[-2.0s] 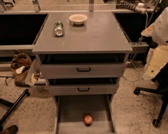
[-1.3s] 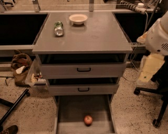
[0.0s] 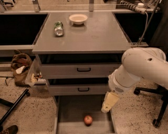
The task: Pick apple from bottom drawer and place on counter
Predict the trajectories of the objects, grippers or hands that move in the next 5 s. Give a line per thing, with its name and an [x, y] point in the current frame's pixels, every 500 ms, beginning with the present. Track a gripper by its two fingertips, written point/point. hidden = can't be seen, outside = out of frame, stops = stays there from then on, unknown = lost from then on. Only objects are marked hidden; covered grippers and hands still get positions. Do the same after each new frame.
robot gripper: [104, 111]/[109, 77] [93, 115]/[100, 86] [86, 118]/[95, 93] [83, 121]/[93, 98] [83, 122]/[93, 100] [83, 126]/[91, 107] [82, 130]/[91, 112] [82, 129]/[91, 112] [82, 127]/[92, 112] [83, 125]/[94, 111] [82, 125]/[94, 111]

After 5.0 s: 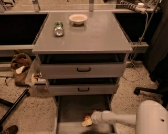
red apple: [88, 120] [88, 120] [88, 120] [88, 120] [87, 120] [86, 121] [85, 121] [86, 117] [87, 109] [90, 104] [93, 98]
robot gripper: [82, 125]/[94, 111] [82, 125]/[94, 112] [81, 128]/[92, 115] [79, 128]/[91, 114] [79, 127]/[89, 115] [80, 126]/[87, 116] [80, 125]/[84, 119] [81, 120]/[85, 114] [83, 112]/[87, 106] [85, 107]/[89, 100] [88, 102]/[92, 95]

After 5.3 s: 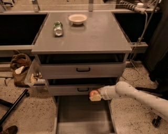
red apple: [94, 95] [97, 91] [100, 86] [105, 80] [106, 68] [103, 53] [98, 44] [94, 38] [90, 34] [86, 33] [83, 35]
robot gripper: [90, 99]/[94, 91] [92, 95]/[97, 86] [94, 91]/[100, 81] [99, 85]/[105, 73] [99, 74]/[106, 60] [96, 61]/[103, 44] [91, 52]/[99, 35] [88, 46]/[96, 28] [84, 42]/[91, 25] [81, 40]/[86, 26] [79, 42]/[83, 29]

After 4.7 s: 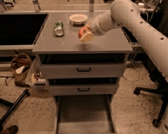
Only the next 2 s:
red apple: [85, 34] [83, 36] [82, 39] stops
robot gripper: [81, 41]/[85, 27] [79, 42]/[83, 30] [79, 45]/[83, 33] stops

